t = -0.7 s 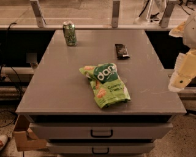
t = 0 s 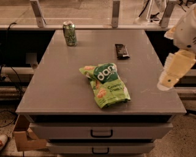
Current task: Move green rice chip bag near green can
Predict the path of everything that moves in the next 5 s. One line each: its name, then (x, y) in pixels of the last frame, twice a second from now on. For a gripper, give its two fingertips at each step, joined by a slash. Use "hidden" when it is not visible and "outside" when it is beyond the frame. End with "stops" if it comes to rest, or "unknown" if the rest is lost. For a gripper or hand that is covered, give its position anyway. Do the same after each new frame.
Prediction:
green rice chip bag: (107, 85) (107, 85) (107, 84) (107, 84) (107, 84) (106, 82) (105, 80) (109, 63) (110, 57) (111, 56) (110, 49)
robot gripper with yellow fingers: (162, 88)/(166, 36) (132, 88)/(145, 46) (118, 88)/(132, 55) (110, 88)/(123, 63) (103, 87)/(114, 71) (103, 86)/(111, 74) (104, 83)/(108, 77) (109, 67)/(112, 62) (110, 62)/(114, 56) (110, 61)/(114, 55) (110, 54)/(113, 49)

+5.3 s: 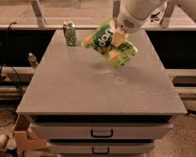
green rice chip bag: (110, 43) (105, 42) (100, 42) (95, 44) (91, 45) (90, 45) (89, 46) stops
robot gripper with yellow fingers: (110, 48)/(113, 43) (105, 44)/(107, 40) (100, 44)/(102, 40) (95, 45)/(98, 41) (91, 46)/(93, 42) (91, 46)/(93, 42) (89, 46)/(91, 43) (88, 47)/(91, 42) (86, 49)/(92, 40) (85, 51)/(95, 37) (87, 49)/(97, 34)

